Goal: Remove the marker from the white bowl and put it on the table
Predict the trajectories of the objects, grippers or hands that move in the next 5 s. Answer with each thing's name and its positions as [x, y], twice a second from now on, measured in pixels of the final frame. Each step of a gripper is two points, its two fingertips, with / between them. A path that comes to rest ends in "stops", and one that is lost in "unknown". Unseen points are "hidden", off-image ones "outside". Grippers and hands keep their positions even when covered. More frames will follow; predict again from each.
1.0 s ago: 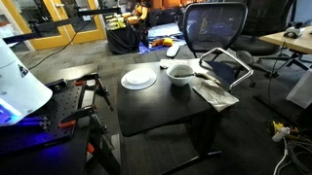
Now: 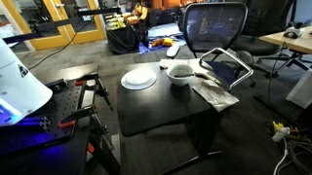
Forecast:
dark marker: [184, 76] [184, 76] [184, 76] [184, 76] [184, 76] [184, 76] [184, 76] [184, 76] [184, 76] [185, 75] [187, 70]
gripper: outside [160, 7]/[159, 6] [164, 32]/[170, 26] [172, 47]/[178, 38] [173, 48]/[180, 40] [174, 59]/[182, 50] [176, 66]/[185, 58] [179, 71]/[186, 65] [181, 76]/[188, 70] [183, 79]/[186, 76] [186, 75]/[187, 74]

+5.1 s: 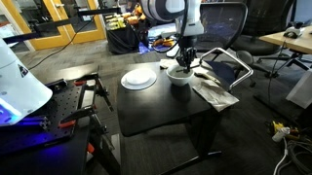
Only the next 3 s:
dark marker: [188, 69] [183, 60] [170, 63] [160, 74] [153, 86] [149, 95] [146, 101]
gripper: [186, 72]/[188, 71] [183, 63]/[185, 62] [167, 68]/[169, 67] [158, 78]/[161, 77] [151, 89]/[153, 88] [147, 95]/[154, 93] [146, 88]/[164, 85]

